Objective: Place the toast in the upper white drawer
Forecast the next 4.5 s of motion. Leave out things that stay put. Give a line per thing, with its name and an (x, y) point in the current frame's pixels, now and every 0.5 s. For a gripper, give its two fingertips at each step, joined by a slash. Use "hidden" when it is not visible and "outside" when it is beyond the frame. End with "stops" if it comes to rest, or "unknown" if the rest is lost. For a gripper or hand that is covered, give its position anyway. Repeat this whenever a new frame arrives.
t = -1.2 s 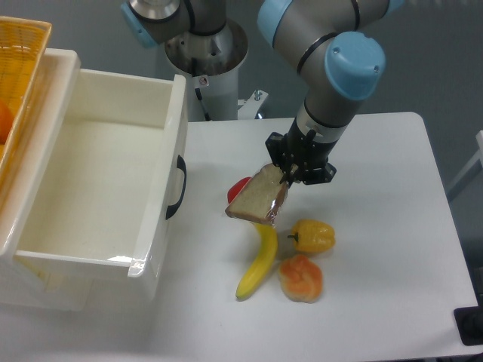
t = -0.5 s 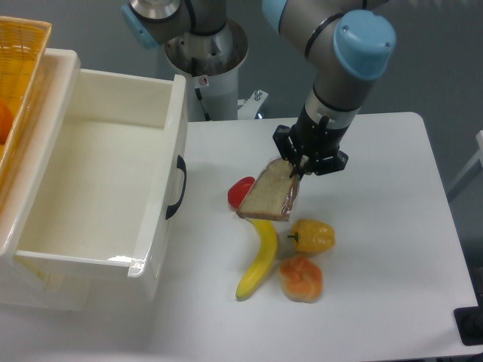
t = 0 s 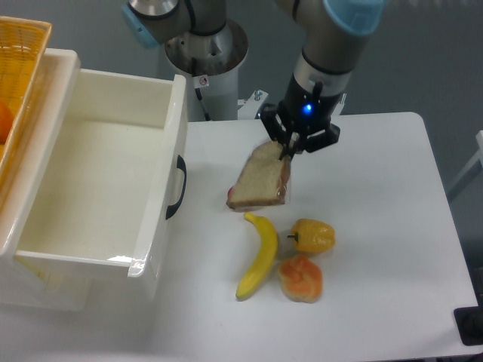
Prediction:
toast slice in clear plastic wrap: (262, 178) (240, 147) (208, 134) (160, 143) (126, 155) (109, 166) (123, 179) (127, 185) stops
black two-finger gripper: (281, 158)/(289, 159) (260, 125)/(268, 126) (227, 110)/(236, 111) (179, 120)/(189, 121) (146, 131)/(156, 133) (122, 139)/(135, 142) (112, 142)/(134, 149) (111, 143)/(141, 152) (142, 146)/(191, 157) (180, 145)/(241, 160)

